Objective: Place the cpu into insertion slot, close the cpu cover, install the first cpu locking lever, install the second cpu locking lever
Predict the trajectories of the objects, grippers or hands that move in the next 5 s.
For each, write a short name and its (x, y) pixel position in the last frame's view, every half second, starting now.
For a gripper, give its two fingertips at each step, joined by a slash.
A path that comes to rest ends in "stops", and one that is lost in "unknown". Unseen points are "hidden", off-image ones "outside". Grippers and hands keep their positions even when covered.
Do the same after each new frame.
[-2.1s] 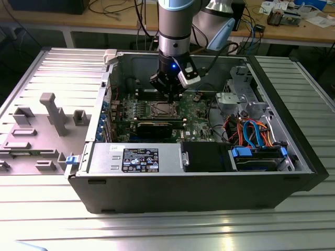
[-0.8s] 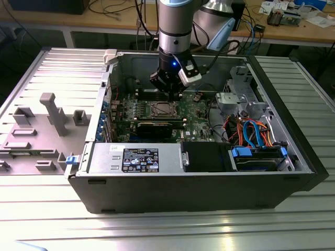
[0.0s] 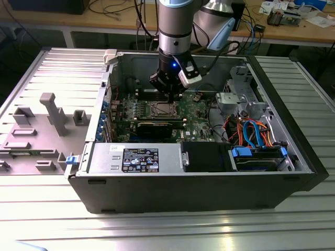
gripper: (171, 102)/(170, 102) (171, 102)/(170, 102) (171, 102)/(170, 102) (171, 103)/(170, 103) (171, 102)/(171, 102) (171, 102)/(171, 102) (170, 101)/(170, 101) (169, 102)/(168, 102) (168, 106)/(168, 106) (166, 107)/(166, 107) (163, 109)/(163, 109)

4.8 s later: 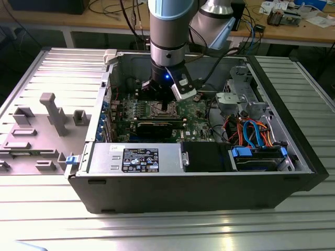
gripper: (164, 109)/(164, 109) (162, 110)/(161, 110) (159, 112)/(159, 112) (158, 114)/(158, 114) (157, 115)/(157, 115) (157, 115)/(157, 115) (157, 115)/(157, 115) (157, 115)/(157, 115) (157, 115)/(157, 115) (155, 115)/(155, 115) (155, 115)/(154, 115)

